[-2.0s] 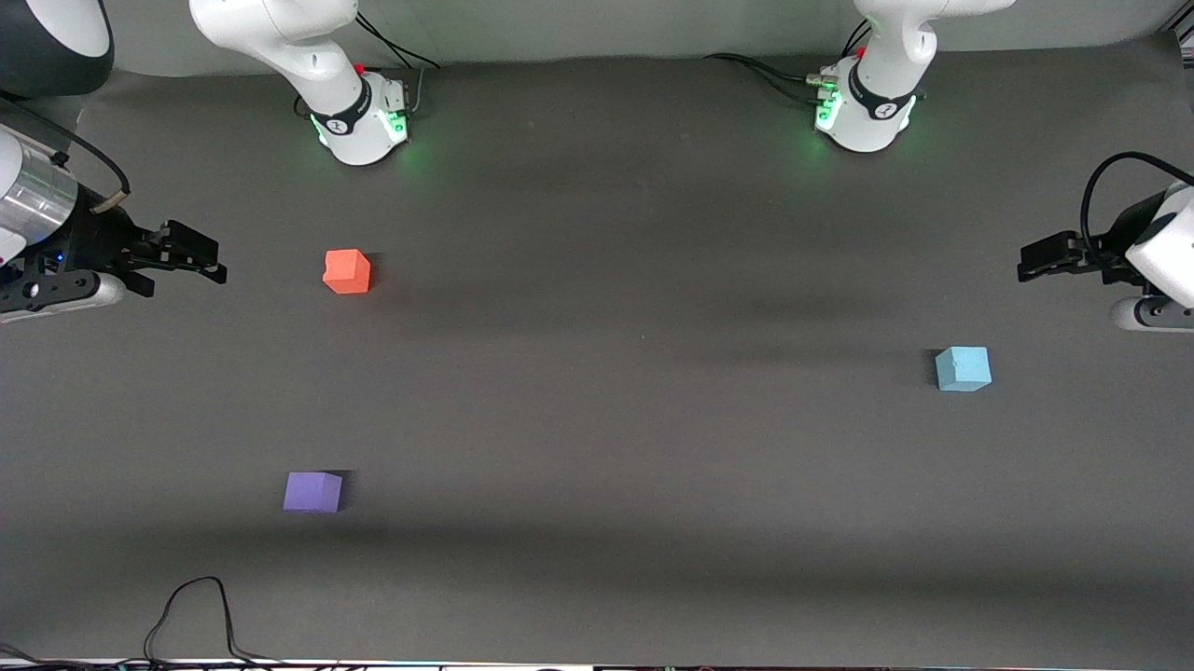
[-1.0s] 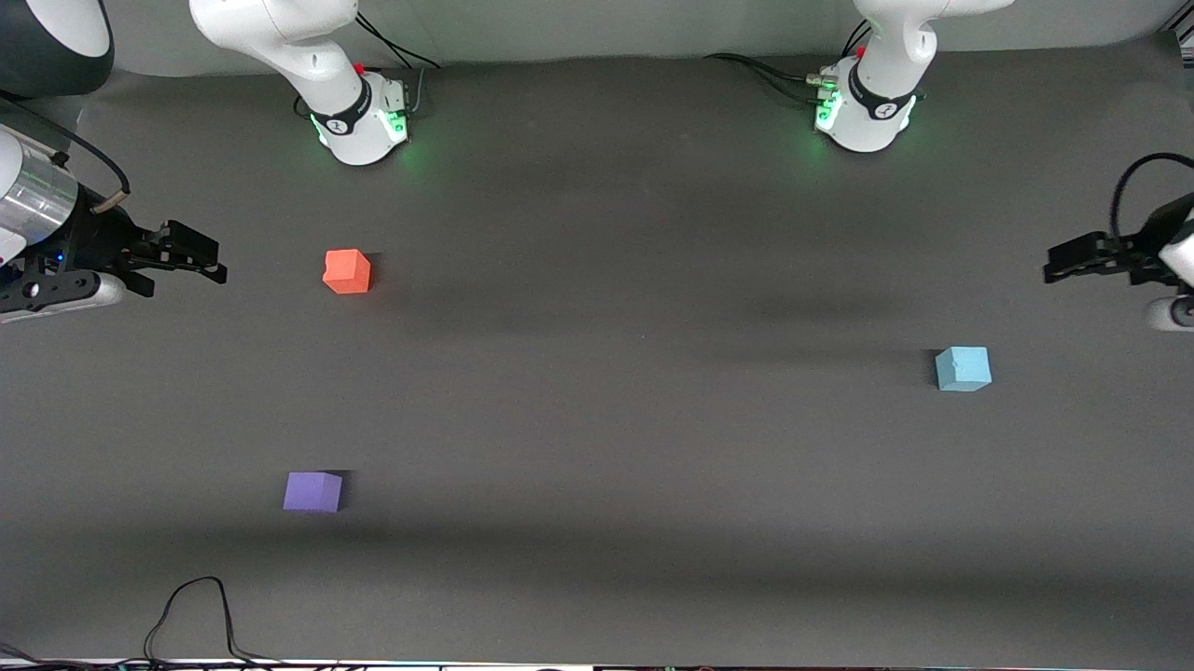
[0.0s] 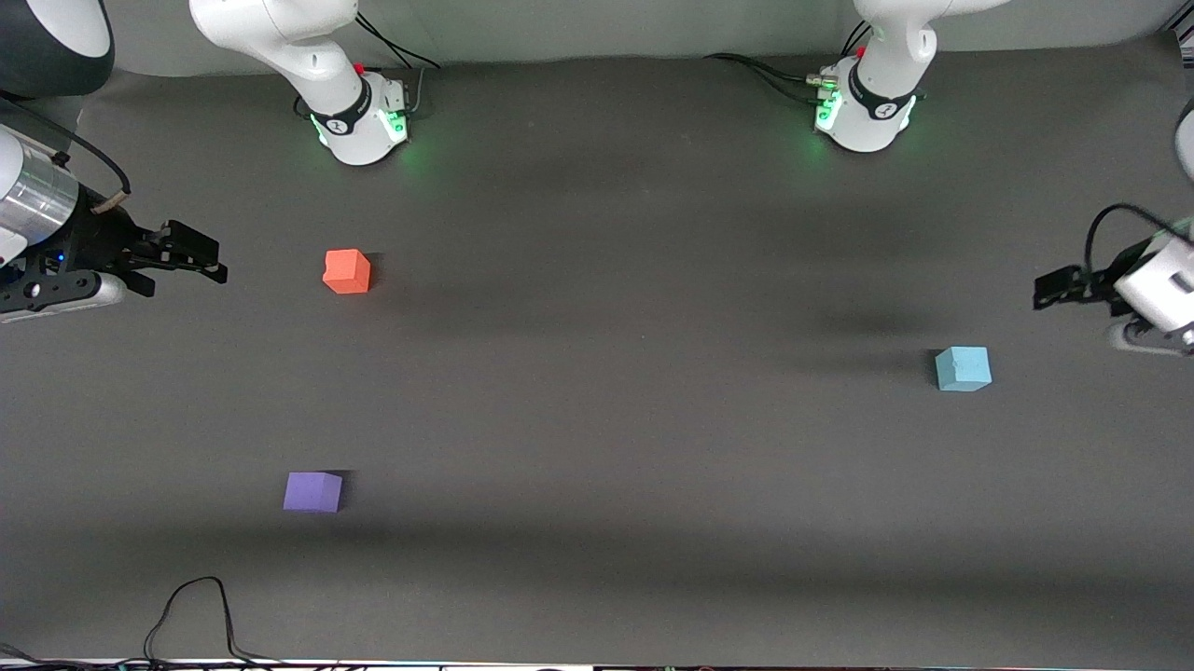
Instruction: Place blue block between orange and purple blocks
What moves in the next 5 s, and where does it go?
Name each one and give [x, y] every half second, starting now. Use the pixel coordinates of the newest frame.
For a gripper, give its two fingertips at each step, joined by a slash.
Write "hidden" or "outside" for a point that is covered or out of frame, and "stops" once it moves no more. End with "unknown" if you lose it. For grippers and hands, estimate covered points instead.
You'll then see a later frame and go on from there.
light blue block: [963, 369] [963, 369] [963, 369] [963, 369] [969, 369] [988, 358] [957, 329] [780, 308] hidden hidden hidden
robot's left gripper: [1037, 306]/[1108, 312] [985, 355]/[1044, 362] [952, 374]/[1006, 381] [956, 379]/[986, 382] [957, 379]/[986, 381] [997, 374]/[1030, 376] [949, 344]/[988, 345] [706, 320]/[743, 316] [563, 320]/[594, 318] [552, 327]/[576, 326] [541, 332]/[589, 330]

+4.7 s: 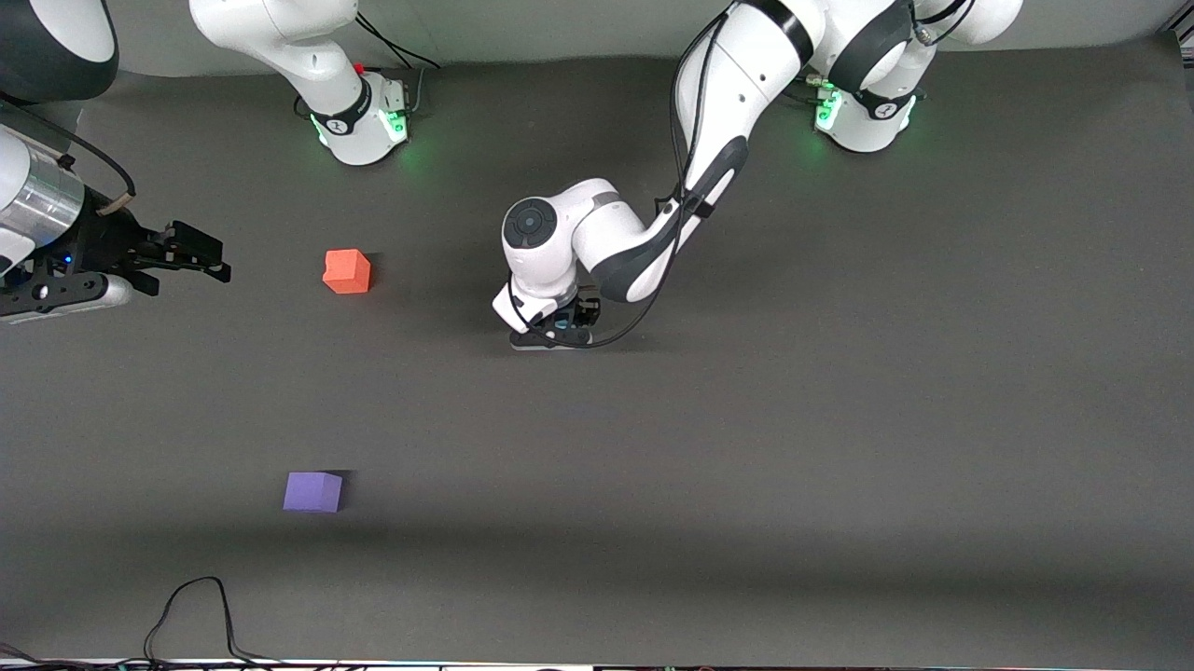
light blue block: hidden hidden [563, 322] [563, 322] [563, 322] [563, 322] [563, 322] [566, 324] [561, 329] [535, 312] [469, 290]
robot's left gripper: [550, 329]/[576, 328] [553, 340]/[604, 335] [680, 327]/[747, 319] [930, 298]/[1001, 297] [1000, 300]/[1070, 301] [1028, 299]/[1102, 297] [1022, 290]/[1098, 290] [1015, 288]/[1091, 289] stops
robot's right gripper: [160, 288]/[226, 276] [160, 288]/[226, 276] [254, 270]/[321, 259] [475, 212]/[538, 203] [513, 232]/[573, 224] [526, 287]/[577, 279] [538, 319]/[584, 311] [546, 331]/[583, 324] [549, 337]/[575, 333] [535, 314]/[568, 309] [464, 301]/[502, 295]

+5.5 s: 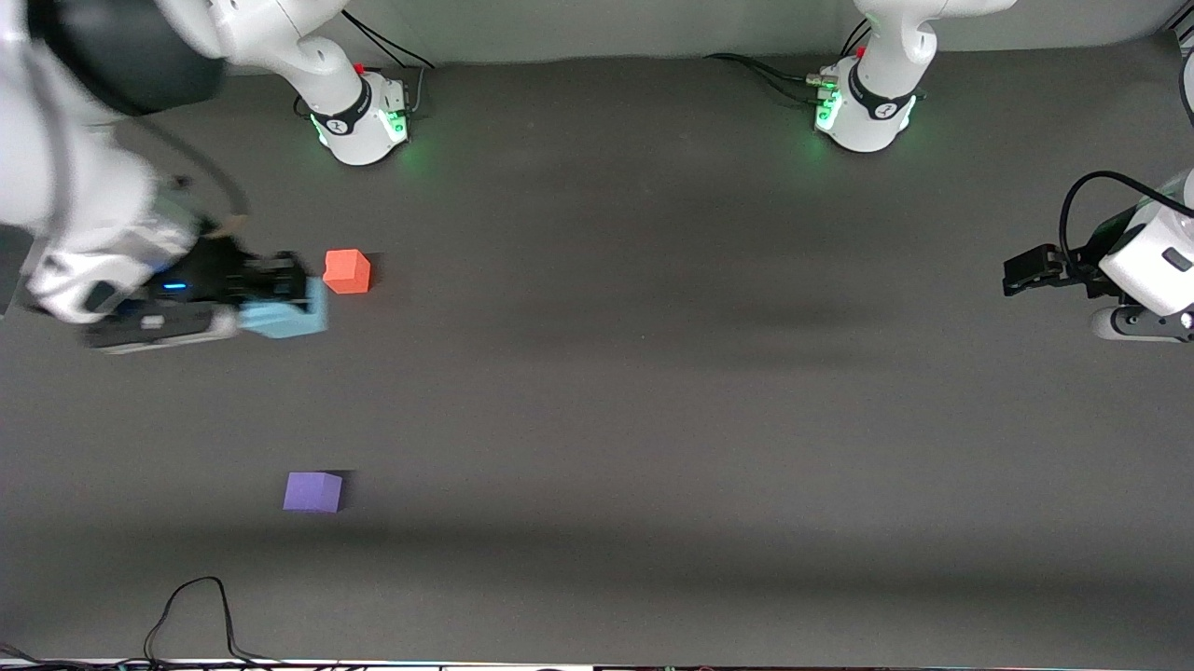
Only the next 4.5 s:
light blue block: [285, 308] [123, 300] [201, 333] [281, 366] [315, 377] [328, 379] stops
robot's right gripper: [273, 313]/[313, 307] [111, 308]/[146, 303] [169, 343]/[201, 338] [269, 373]/[298, 368] [305, 384]/[331, 380] [321, 386]/[347, 384] [309, 391]/[355, 386] [270, 370]/[321, 358] [181, 303]/[244, 287] [177, 278]/[241, 268]

